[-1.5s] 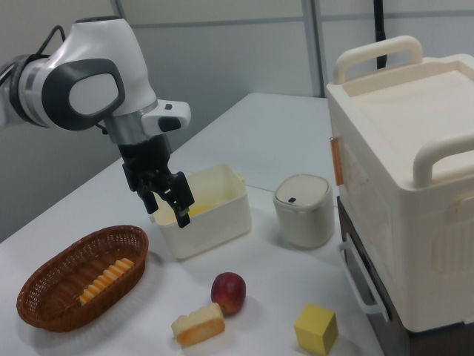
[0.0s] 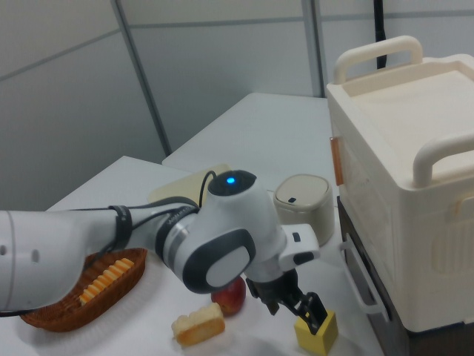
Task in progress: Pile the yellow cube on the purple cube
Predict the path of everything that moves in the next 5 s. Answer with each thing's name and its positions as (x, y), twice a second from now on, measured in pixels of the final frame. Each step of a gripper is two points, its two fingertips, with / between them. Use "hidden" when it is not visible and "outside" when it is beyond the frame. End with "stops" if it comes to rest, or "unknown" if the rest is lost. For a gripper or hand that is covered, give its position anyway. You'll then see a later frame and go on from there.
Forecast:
yellow cube: (316, 330) (319, 325) (319, 322) (318, 321) (318, 320) (318, 320) (319, 320) (319, 312) (319, 328) (318, 355) hidden
gripper: (315, 330)/(278, 312) (330, 337)/(292, 319) (336, 335)/(298, 318) (334, 335)/(296, 319) (334, 337)/(296, 320) (343, 334)/(302, 325) (343, 338)/(303, 332) (338, 323)/(312, 319) (333, 340)/(306, 335) outside outside

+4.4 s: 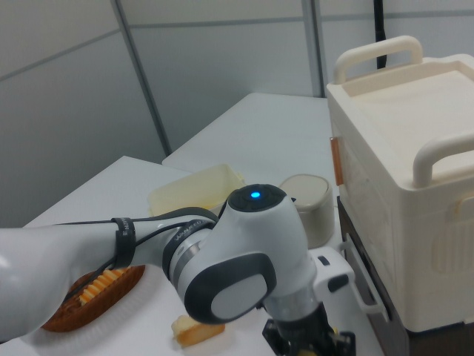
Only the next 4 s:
gripper: outside outside outside outside outside outside outside/(265, 333) (239, 270)/(205, 254) (188, 235)/(158, 225)

